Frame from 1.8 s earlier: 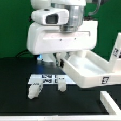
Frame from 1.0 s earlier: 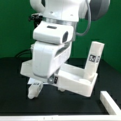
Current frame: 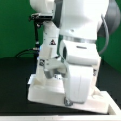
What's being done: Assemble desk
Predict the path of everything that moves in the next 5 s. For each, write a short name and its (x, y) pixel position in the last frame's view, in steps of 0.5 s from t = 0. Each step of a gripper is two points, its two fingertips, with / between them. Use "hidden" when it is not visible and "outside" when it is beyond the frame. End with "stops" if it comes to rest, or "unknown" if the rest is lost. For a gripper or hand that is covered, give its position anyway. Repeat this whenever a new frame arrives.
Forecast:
white desk top with two legs: (68, 94) (74, 99) (75, 99) (74, 100) (72, 102) stops
gripper: (68, 103)/(67, 103) (74, 114)/(74, 113) (75, 115)/(75, 113) (74, 118)/(73, 110) (72, 120)/(71, 105) (66, 97)/(67, 85) (61, 83)/(66, 73) (54, 75)/(65, 68) (40, 49)/(61, 48) (43, 50)/(65, 50) (52, 57)/(71, 56)

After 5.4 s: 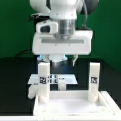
white desk leg: (62, 82) (62, 82) (62, 82) (64, 82) (62, 73) (50, 65) (38, 67) (34, 69) (29, 70) (24, 72) (14, 76)
gripper: (52, 65)/(70, 65) (50, 75)/(68, 74) (56, 82)/(72, 82) (59, 85)/(72, 84) (59, 74)/(66, 74) (51, 67)/(57, 65) (39, 68)/(40, 65) (34, 70)/(31, 67) (31, 70)/(28, 67) (31, 70)/(28, 67) (23, 72)/(18, 70)

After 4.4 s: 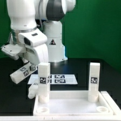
white desk leg: (26, 72) (16, 75) (9, 78) (6, 82) (6, 83) stops
gripper: (31, 70)/(28, 67) (27, 71)/(22, 69) (15, 75)/(8, 74) (16, 77)/(5, 73) (11, 73)/(6, 65) (9, 74)/(12, 65) outside/(15, 66) outside/(17, 68) outside/(13, 74) outside/(9, 75) outside/(8, 76)

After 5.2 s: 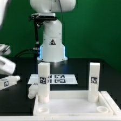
white desk leg: (6, 83) (6, 83) (6, 83) (6, 83) (5, 83) (5, 72) (5, 63) (5, 60) (11, 58) (26, 55) (55, 56)
gripper: outside/(8, 75) outside/(3, 80) outside/(2, 84) outside/(0, 84) outside outside/(2, 65) outside outside (10, 36)/(20, 35) (14, 38)/(25, 37) (60, 41)/(72, 41)

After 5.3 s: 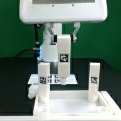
white desk leg: (64, 59) (91, 66) (99, 73) (104, 79) (105, 84) (106, 88) (107, 90) (108, 92) (109, 92) (109, 92) (108, 91)
gripper: (57, 42)/(69, 42) (87, 49)/(98, 49) (91, 51)/(102, 51) (99, 63)/(110, 63) (98, 68)/(109, 68) (101, 74)/(112, 74) (103, 75)/(114, 75) (99, 75)/(118, 75) (94, 75)/(119, 75) (95, 80)/outside (102, 81)/(114, 82)

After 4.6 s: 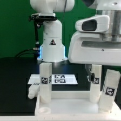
white desk leg: (109, 92) (108, 91) (105, 92) (105, 92) (105, 92) (105, 92) (105, 92) (106, 92) (106, 92) (106, 92) (105, 92)
gripper: (95, 81)/outside (102, 81)/(114, 83) (97, 82)/(106, 85) (96, 82)/(107, 85) (91, 81)/(112, 87) (92, 82)/(114, 88) (95, 79)/outside (95, 81)/(120, 79) (102, 80)/(114, 80) (101, 79)/(110, 82) (106, 79)/(108, 82)

